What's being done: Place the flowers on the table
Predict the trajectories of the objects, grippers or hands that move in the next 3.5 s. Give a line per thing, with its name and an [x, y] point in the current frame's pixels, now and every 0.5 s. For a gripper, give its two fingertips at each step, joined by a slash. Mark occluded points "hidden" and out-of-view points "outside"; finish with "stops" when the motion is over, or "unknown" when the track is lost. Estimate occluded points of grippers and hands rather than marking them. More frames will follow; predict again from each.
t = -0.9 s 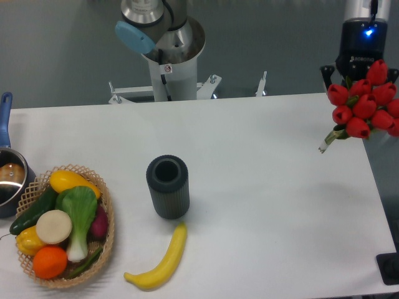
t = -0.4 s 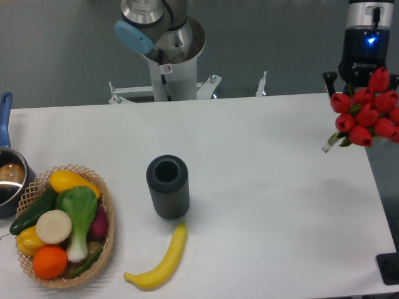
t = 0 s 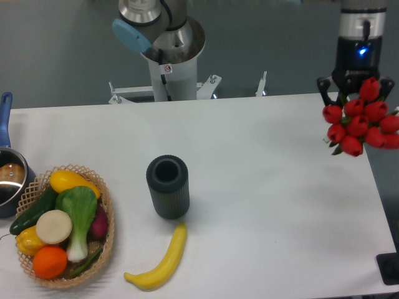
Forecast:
bouquet of red tulips: [360, 121] [322, 166] [295, 203] [287, 216] [278, 230] [274, 235] stops
black two-finger gripper: [348, 108]/[358, 110] [315, 156]/[325, 157] [294, 193]/[304, 194] [282, 202]/[298, 205] [271, 211]/[293, 216] [268, 209]/[304, 216] [304, 177]/[351, 182] [324, 124]/[372, 130]

